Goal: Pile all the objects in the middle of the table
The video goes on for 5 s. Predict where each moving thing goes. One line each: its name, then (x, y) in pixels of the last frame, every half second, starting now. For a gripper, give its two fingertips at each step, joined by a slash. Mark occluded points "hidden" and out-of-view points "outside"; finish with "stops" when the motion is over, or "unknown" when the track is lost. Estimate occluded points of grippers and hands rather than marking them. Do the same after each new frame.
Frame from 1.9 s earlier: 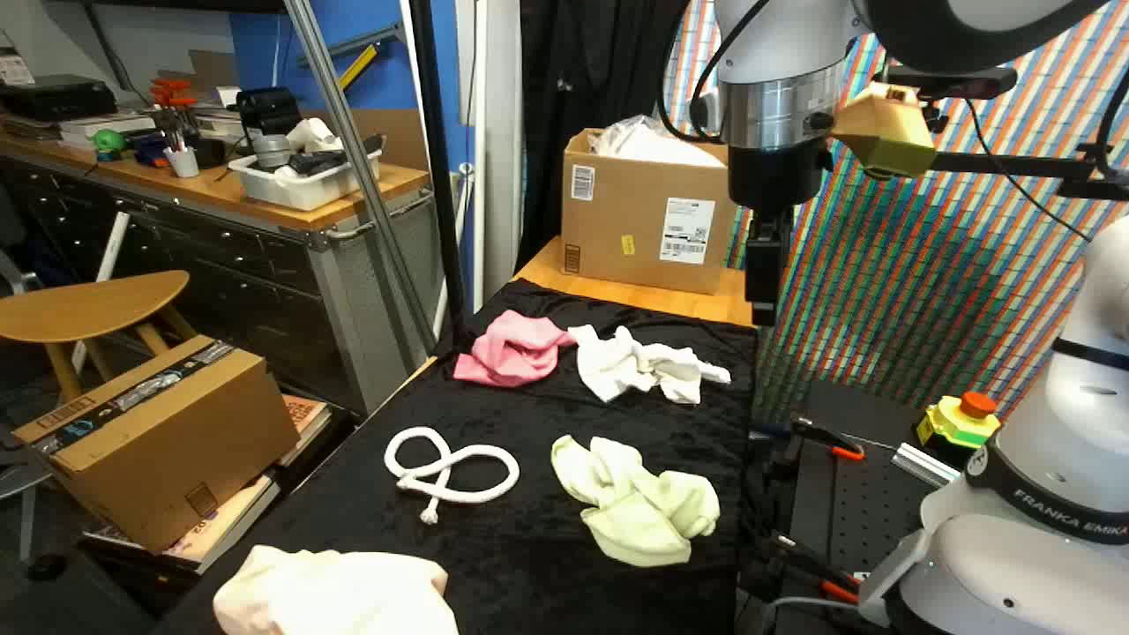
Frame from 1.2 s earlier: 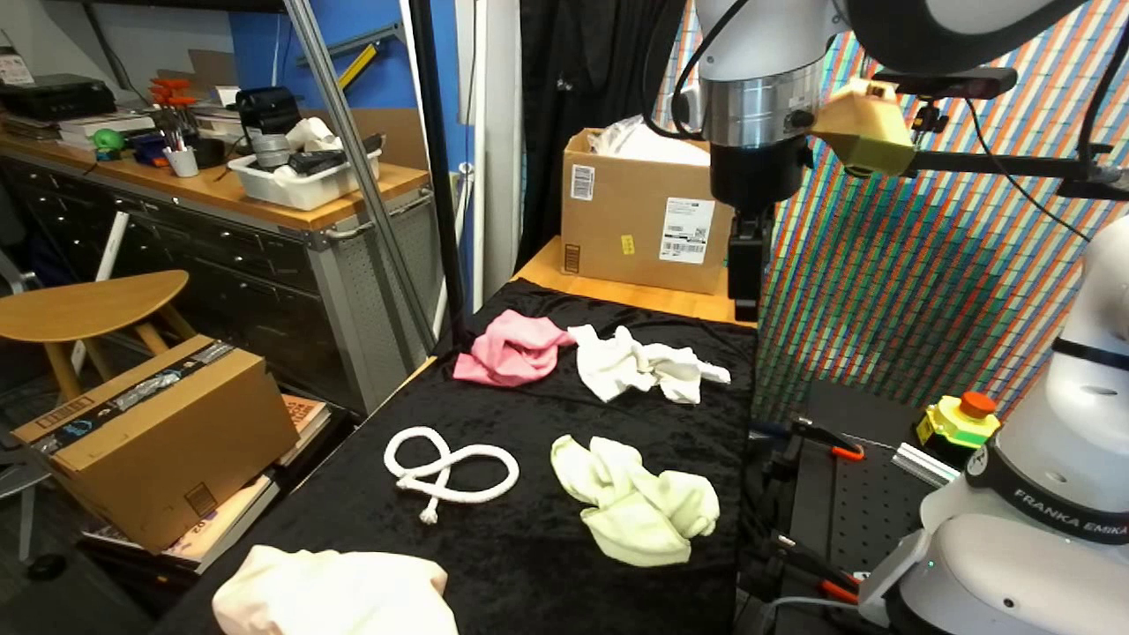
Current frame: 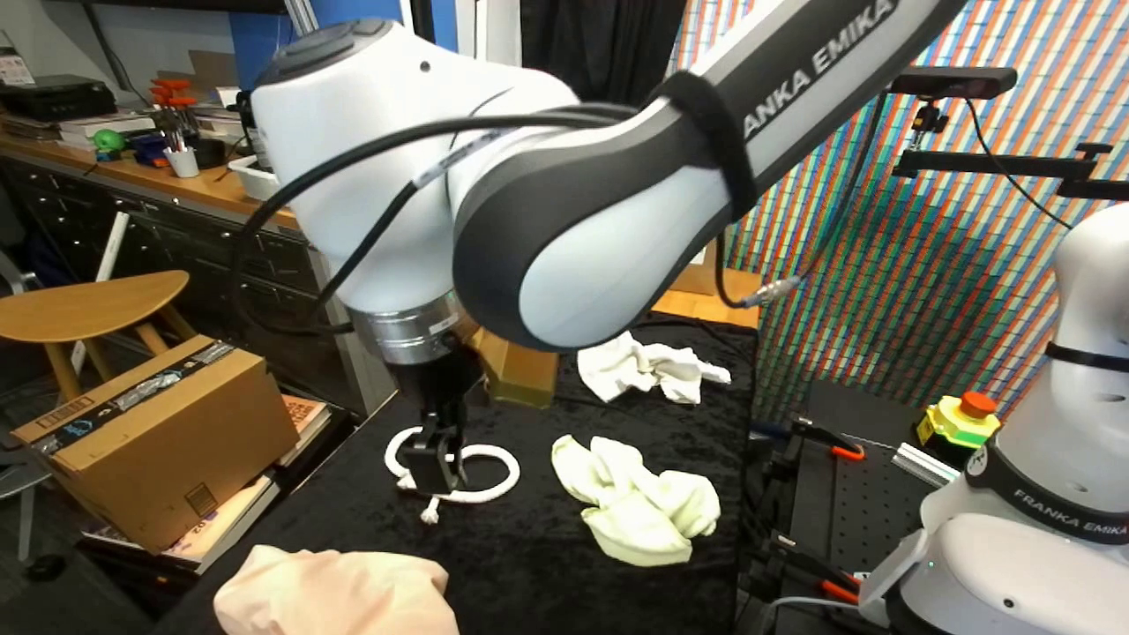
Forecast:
gripper: (479, 401)/(459, 477) (418, 467)/(394, 552) (349, 517)/(317, 614) (320, 594)/outside outside outside (300, 534)/(235, 630) (349, 439)/(300, 505) (347, 472)/(305, 542) (347, 513)/(309, 587) (336, 539)/(294, 616)

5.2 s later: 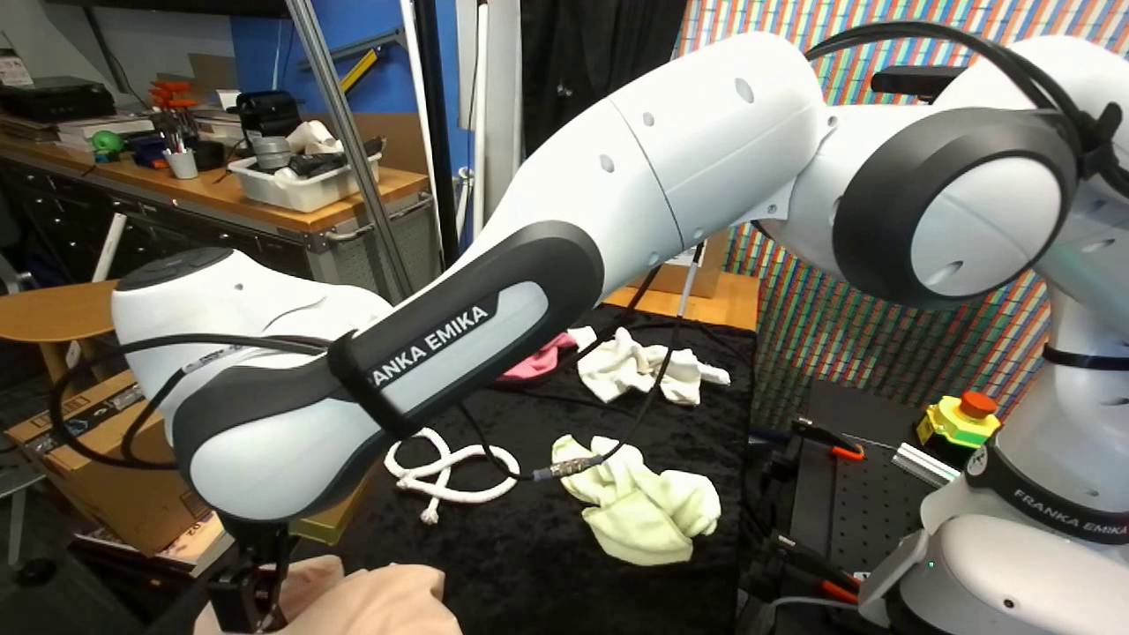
peach cloth: (328, 607) (328, 607) (328, 607) (332, 608) (336, 608) (344, 588) (356, 492) (432, 423) (483, 467) stops
gripper: (327, 539)/(281, 618) (313, 559)/outside (324, 584)/outside (340, 598)/outside (327, 615)/outside (321, 564)/(318, 575) (337, 440)/(333, 449) (423, 375)/(420, 383) (483, 350)/(469, 387) (524, 342)/(503, 401) (561, 376)/(551, 437)

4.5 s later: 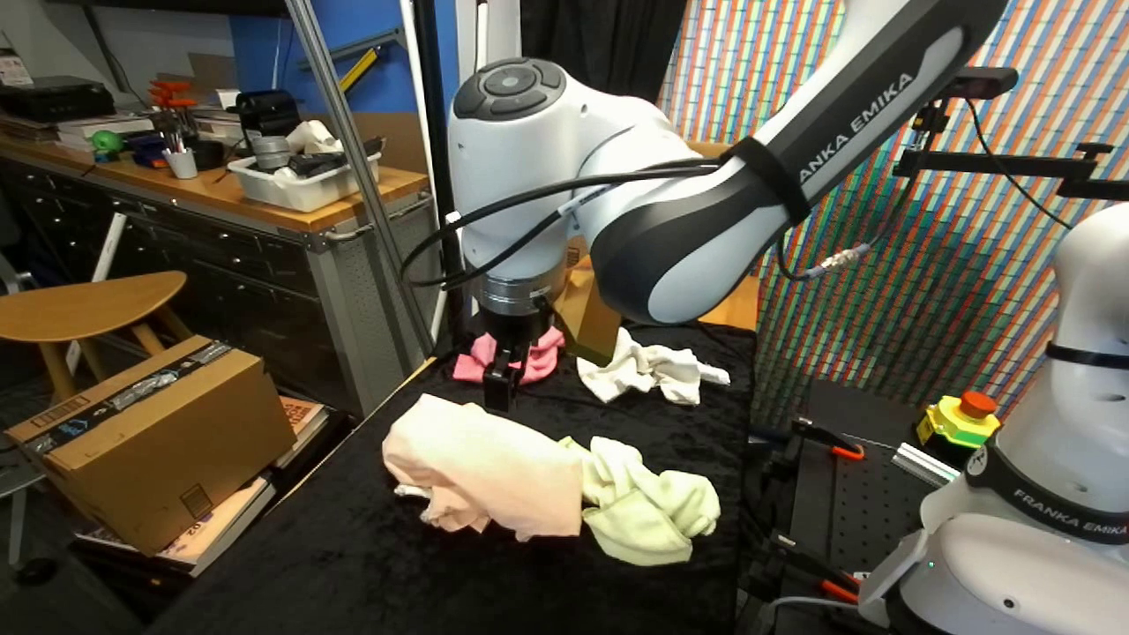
gripper: (527, 343)/(507, 402) (563, 379)/(554, 441) (591, 443)/(597, 514) (597, 540)/(598, 632) (611, 632)/outside outside outside outside outside (610, 613)/(610, 620) (525, 482)/(523, 486)

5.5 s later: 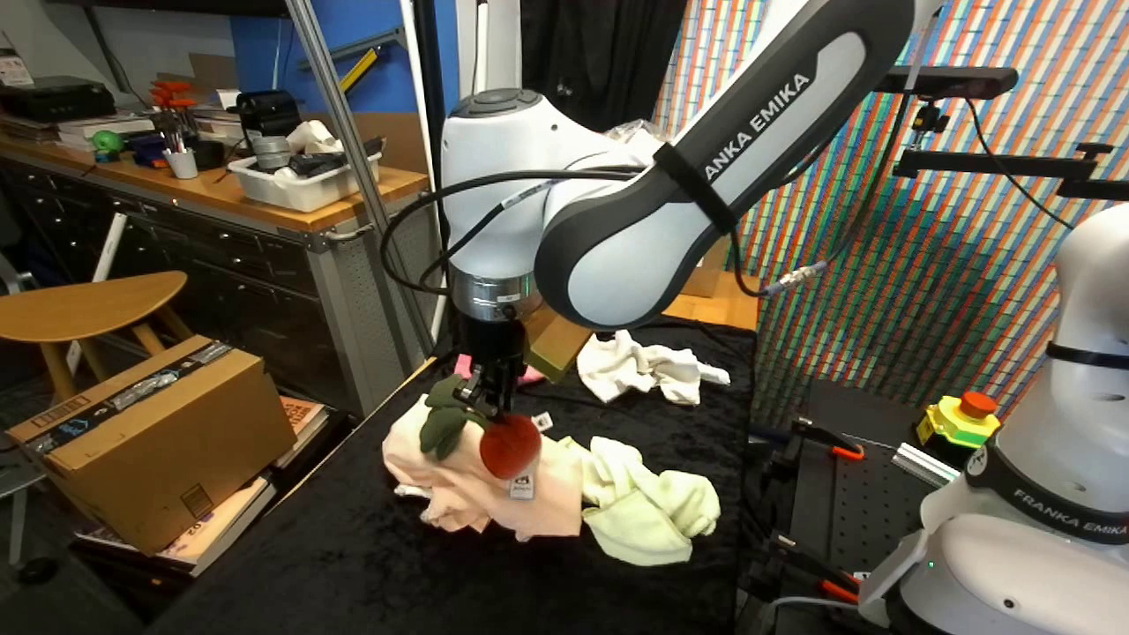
red plush radish with green leaves: (483, 429) (505, 447) (512, 453) stops
gripper: (502, 407)/(494, 417) (521, 387)/(490, 423) (576, 408)/(544, 458) (650, 444)/(632, 501) (682, 472)/(674, 529) (667, 480)/(659, 535) (666, 486)/(660, 543) (658, 469)/(653, 527) (654, 478)/(650, 521) (641, 499)/(640, 507) (628, 487)/(627, 490)

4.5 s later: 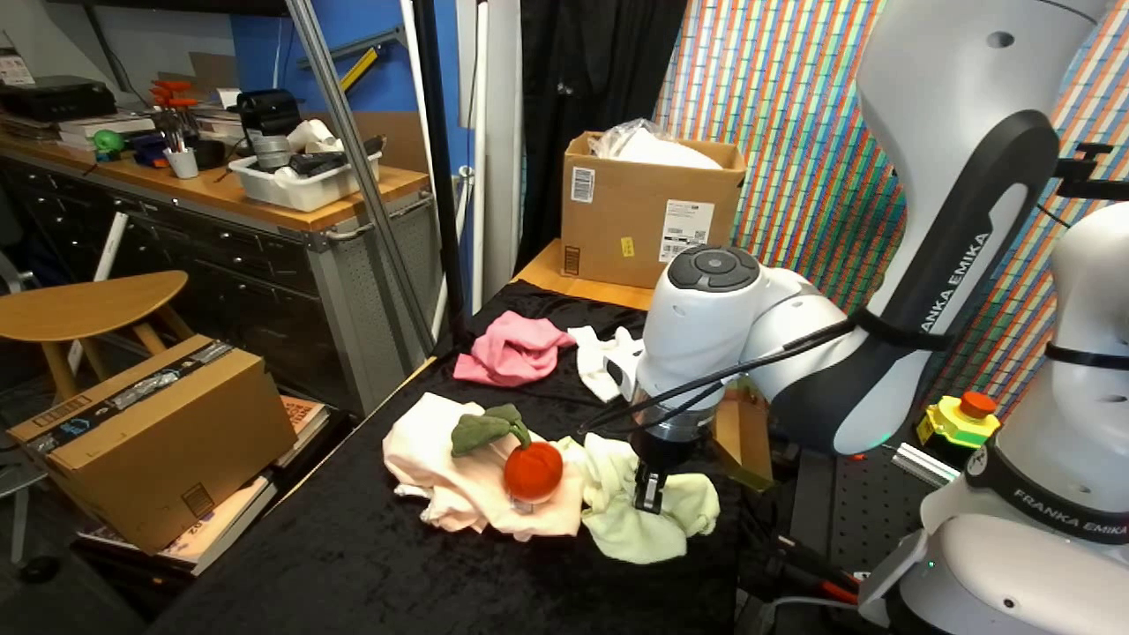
red plush radish with green leaves: (512, 453) (512, 453) (507, 455) (497, 460) (484, 463) (486, 466) (500, 470) stops
light green cloth: (635, 501) (627, 480) (598, 453) (537, 418) (485, 401) (478, 408) (493, 417) (485, 432) (485, 429) (489, 420) (489, 420)
gripper: (640, 500)/(639, 505) (626, 484)/(625, 487) (590, 416)/(589, 419) (532, 378)/(530, 381) (441, 372)/(438, 376) (437, 385)/(434, 388) (472, 408)/(470, 411) (471, 436)/(470, 440) (471, 425)/(464, 447) (467, 373)/(448, 423) (473, 325)/(449, 371)

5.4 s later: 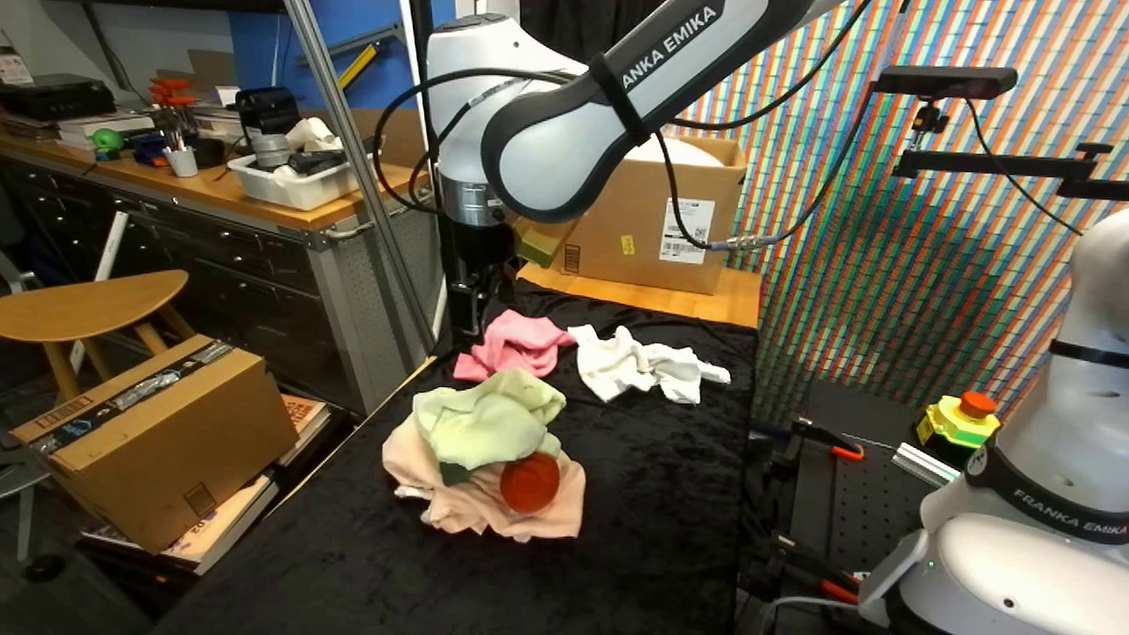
gripper: (505, 301)/(479, 340) (565, 301)/(537, 332) (624, 319)/(598, 350) (662, 341)/(634, 370) (677, 355)/(645, 381) (677, 351)/(641, 371) (672, 359)/(634, 375) (675, 361)/(636, 376) (669, 357)/(628, 370) (662, 367)/(626, 379) (652, 375)/(638, 379)

